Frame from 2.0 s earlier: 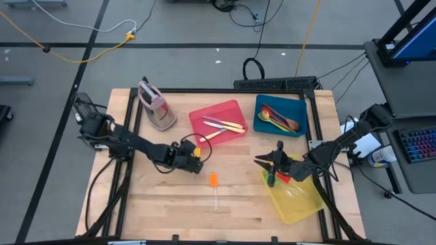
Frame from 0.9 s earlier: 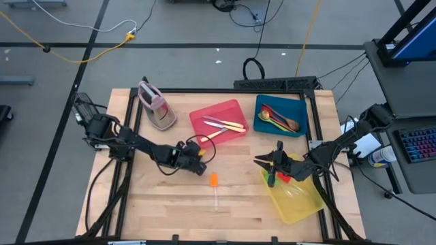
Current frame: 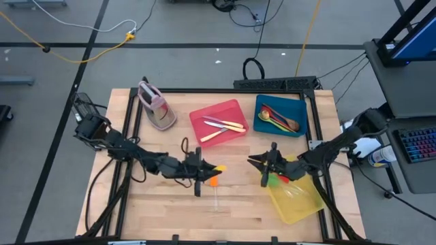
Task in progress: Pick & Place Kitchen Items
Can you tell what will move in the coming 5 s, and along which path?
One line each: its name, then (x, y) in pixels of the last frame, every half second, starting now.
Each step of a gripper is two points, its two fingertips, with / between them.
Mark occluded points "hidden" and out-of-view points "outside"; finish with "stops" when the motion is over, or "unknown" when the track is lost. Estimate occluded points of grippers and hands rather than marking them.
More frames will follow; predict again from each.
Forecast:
yellow silicone brush with clear handle: (213, 171) (214, 165) (213, 166) (214, 166) (215, 169) (215, 171) (215, 172) (215, 171) (217, 171) (218, 171) (223, 172)
robot's right gripper: (248, 160)/(249, 157) (229, 171)/(229, 169) (214, 175)/(214, 168) (210, 168)/(210, 162) (210, 169)/(210, 169) (210, 175)/(210, 175) (210, 176)/(210, 175) (211, 174)/(211, 174) (214, 173)/(214, 172) stops

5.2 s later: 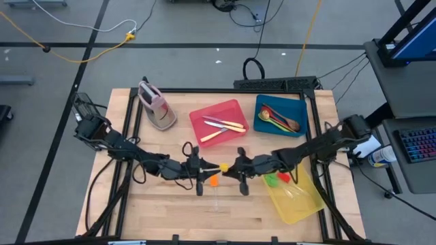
yellow silicone brush with clear handle: (226, 173) (253, 177) (279, 183) (291, 188) (290, 188) (287, 188) stops
robot's left gripper: (220, 167)/(220, 171) (220, 167)/(220, 171) (220, 167)/(220, 171) (220, 167)/(220, 171) (220, 167)/(220, 171) (220, 167)/(220, 171) (220, 167)/(220, 171) (218, 173)/(218, 177) (214, 171)/(215, 180) (211, 174)/(214, 181) (210, 171)/(214, 178)
robot's right gripper: (222, 174)/(222, 173) (245, 181)/(245, 180) (273, 188)/(273, 188) (285, 185)/(285, 185) (287, 189)/(288, 188) (285, 187)/(286, 185) (269, 186)/(269, 183) (261, 182)/(260, 178) (248, 174)/(248, 165) (244, 177)/(243, 169) (244, 178)/(243, 170)

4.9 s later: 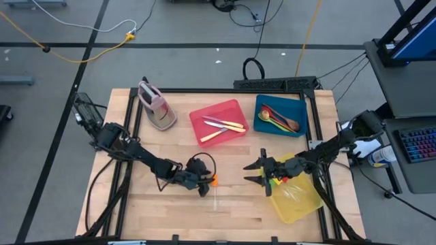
orange silicone brush with clear handle: (215, 191) (215, 193) (215, 194) (216, 195) (224, 186) (226, 182) (229, 178) (230, 175) (230, 173) stops
robot's left gripper: (210, 172)/(213, 179) (210, 174)/(213, 179) (211, 179)/(211, 179) (216, 179)/(216, 179) (222, 172)/(222, 172) (227, 169)/(227, 169) (226, 163)/(226, 163) stops
robot's right gripper: (244, 178)/(243, 170) (244, 178)/(243, 170) (244, 178)/(243, 170) (244, 178)/(243, 170) (240, 175)/(241, 168) (232, 181)/(232, 175) (231, 184)/(230, 178) (230, 178)/(230, 178) (229, 177)/(229, 176) stops

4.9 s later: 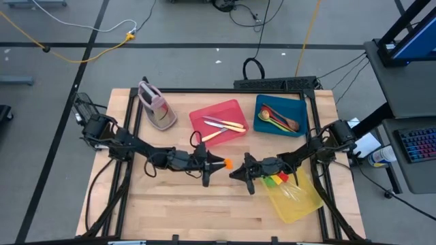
orange silicone brush with clear handle: (230, 170) (228, 169) (226, 168) (225, 167) (225, 167) (225, 166) (225, 165) stops
robot's right gripper: (229, 176)/(229, 176) (225, 172)/(225, 172) (224, 173)/(224, 172) (224, 173)/(224, 172) (225, 173)/(225, 173) (223, 170)/(223, 169) (223, 168)/(223, 167) (224, 166)/(224, 165) stops

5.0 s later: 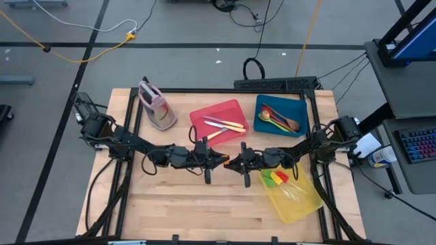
orange silicone brush with clear handle: (225, 162) (225, 162) (225, 163) (230, 167) (245, 172) (268, 178) (282, 176) (289, 174) (288, 175) (286, 177) (285, 178)
robot's right gripper: (223, 163)/(223, 162) (223, 163)/(223, 162) (223, 164)/(223, 163) (225, 171)/(225, 170) (243, 172)/(243, 172) (266, 180)/(266, 179) (280, 177)/(280, 176) (288, 175)/(288, 175) (287, 176)/(288, 175) (281, 176)/(283, 174) (258, 168)/(259, 165)

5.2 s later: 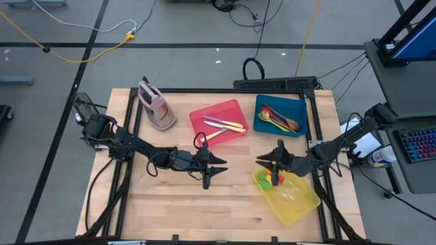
robot's left gripper: (226, 163)/(227, 169) (227, 165)/(227, 166) (220, 164)/(220, 165) (199, 161)/(199, 162) (187, 150)/(187, 151) (176, 142)/(176, 144) (165, 138)/(165, 139) (164, 141)/(164, 143) (164, 140)/(164, 142) (168, 147)/(168, 148) (167, 154)/(167, 155)
robot's right gripper: (257, 161)/(257, 158) (258, 158)/(258, 158) (260, 163)/(260, 163) (260, 164)/(260, 164) (264, 161)/(264, 160) (272, 155)/(272, 155) (274, 150)/(274, 150) (276, 147)/(276, 147) (280, 147)/(280, 147) (279, 149)/(279, 149) (279, 158)/(279, 158)

